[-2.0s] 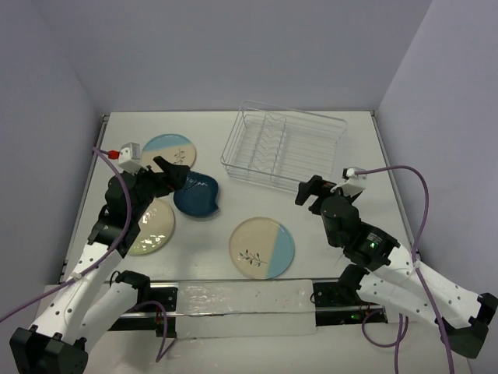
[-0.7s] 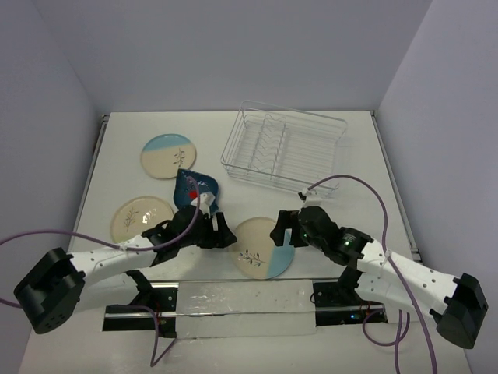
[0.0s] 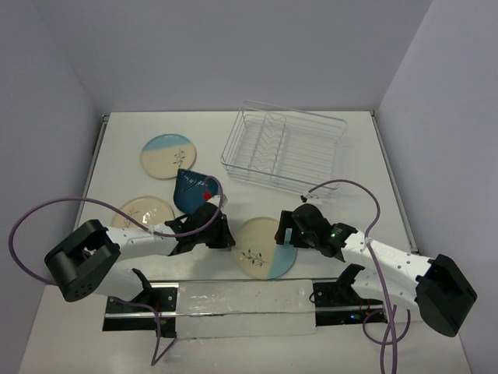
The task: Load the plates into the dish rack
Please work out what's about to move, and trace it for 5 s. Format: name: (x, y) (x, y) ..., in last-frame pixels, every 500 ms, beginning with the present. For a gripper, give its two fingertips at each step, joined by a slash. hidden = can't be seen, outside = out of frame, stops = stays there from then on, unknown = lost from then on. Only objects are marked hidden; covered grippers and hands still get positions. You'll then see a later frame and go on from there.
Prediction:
cream and light blue plate: (264, 248) (265, 248) (265, 250) (263, 251) (259, 248) (258, 244) (259, 240) (261, 206) (252, 125) (273, 100) (270, 102)
robot's left gripper: (233, 242)/(234, 242) (234, 242)/(235, 242) (237, 240)/(238, 240) (234, 238)/(235, 238) (231, 237)/(232, 237) (230, 239)/(231, 239) (231, 241)/(231, 241) (211, 194)/(232, 189) (181, 172)/(204, 163) (176, 164)/(200, 156) (178, 164)/(202, 157)
robot's right gripper: (277, 237)/(301, 240) (272, 234)/(292, 238) (276, 240)/(293, 243) (277, 243)/(291, 246) (275, 237)/(288, 242) (263, 223)/(271, 228) (266, 226)/(269, 227) (269, 194)/(272, 194) (254, 113)/(258, 109) (269, 84)/(271, 80) (263, 87)/(265, 83)

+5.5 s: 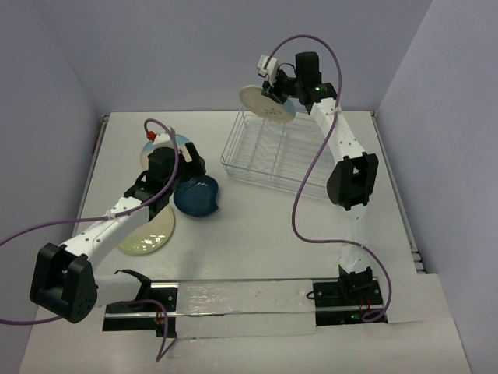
cream and light blue plate: (268, 104) (268, 107) (270, 110) (271, 109) (274, 110) stops
robot's left gripper: (179, 166)/(203, 160) (179, 166)/(203, 160) (180, 167)/(204, 161) (181, 168)/(205, 162) (181, 167)/(205, 161) (181, 167)/(205, 161) (173, 169)/(196, 160) (141, 202)/(157, 181) (141, 221)/(155, 200) (145, 212)/(160, 191) (146, 212)/(160, 192)
robot's right gripper: (262, 93)/(264, 89) (263, 96)/(264, 93) (266, 100)/(267, 96) (268, 98)/(269, 95) (269, 98)/(273, 92) (268, 97)/(283, 82) (270, 72)/(291, 58) (243, 85)/(268, 73) (224, 161)/(247, 150) (209, 186)/(232, 178) (202, 182)/(223, 179)

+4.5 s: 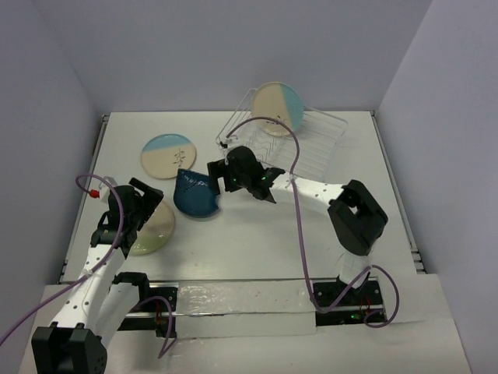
dark blue leaf-shaped plate: (196, 194) (196, 194) (196, 194) (190, 193) (204, 188) (220, 151) (254, 107) (268, 98) (271, 100) hidden hidden
robot's right gripper: (210, 185)/(233, 177) (202, 182)/(223, 178) (207, 187)/(220, 186) (207, 184)/(211, 184) (216, 177)/(218, 177) (231, 133)/(233, 131) (279, 74)/(281, 73) (269, 83)/(271, 82) (268, 84)/(268, 83) (267, 93)/(268, 91) (267, 100)/(267, 98)

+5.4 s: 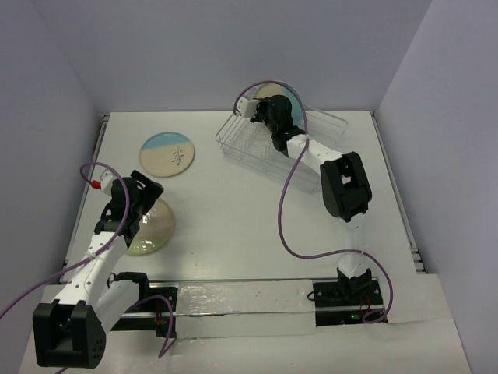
dark blue leaf-shaped plate: hidden (275, 113) (275, 114) (271, 119) (271, 125) stops
robot's left gripper: (143, 204)/(158, 184) (143, 203)/(159, 183) (144, 203)/(160, 184) (146, 201)/(161, 181) (147, 198)/(162, 179) (147, 195)/(162, 176) (146, 192)/(161, 173) (143, 198)/(158, 178) (122, 227)/(130, 202) (118, 239)/(123, 214) (127, 220)/(131, 208)
robot's right gripper: (266, 100)/(267, 98) (268, 99)/(269, 97) (267, 96)/(268, 94) (269, 98)/(270, 97) (273, 110)/(274, 108) (275, 110)/(286, 94) (277, 84)/(303, 64) (270, 105)/(294, 92) (245, 148)/(268, 139) (239, 163)/(261, 155) (237, 165)/(258, 157)

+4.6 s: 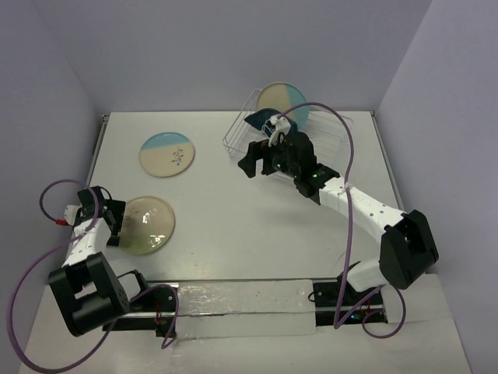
cream and green plate: (143, 225) (143, 225) (147, 223) (168, 212) (213, 206) (226, 210) (226, 209) (228, 209) stops
robot's left gripper: (118, 237)/(122, 212) (131, 219)/(135, 208) (155, 210)/(162, 199) (185, 199)/(190, 196) (242, 208)/(242, 208) (246, 216)/(255, 215) (185, 199)/(196, 192) (188, 209)/(194, 205) (187, 206)/(195, 201) (190, 212)/(206, 204) (199, 207)/(201, 206)
robot's right gripper: (239, 163)/(260, 155) (234, 168)/(255, 160) (226, 182)/(246, 174) (237, 188)/(258, 180) (254, 187)/(277, 182) (261, 189)/(284, 185) (254, 197)/(276, 193) (245, 197)/(267, 193) stops

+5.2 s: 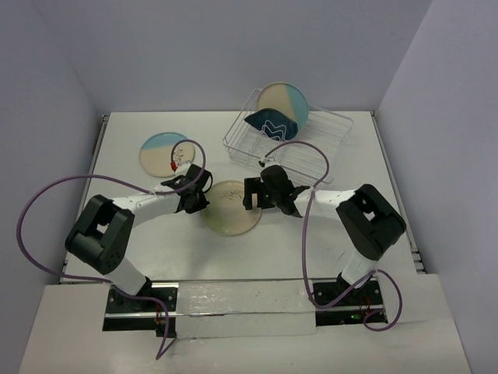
cream and green plate: (232, 207) (232, 206) (230, 202) (229, 198) (236, 191) (251, 134) (261, 110) (263, 113) (265, 113) (266, 117) (267, 120)
robot's left gripper: (200, 207)/(201, 207) (201, 207)/(202, 207) (203, 209)/(203, 209) (209, 212)/(209, 212) (203, 216)/(215, 211) (171, 188)/(192, 173) (148, 185)/(168, 168) (145, 188)/(165, 171) stops
robot's right gripper: (244, 202)/(266, 199) (241, 205)/(260, 202) (234, 187)/(248, 184) (232, 198)/(242, 196) (241, 192)/(244, 191) (260, 127)/(263, 124) (265, 114)/(267, 110) (267, 112)/(269, 108) (267, 113)/(268, 110) (268, 116)/(269, 113) (270, 119)/(271, 116)

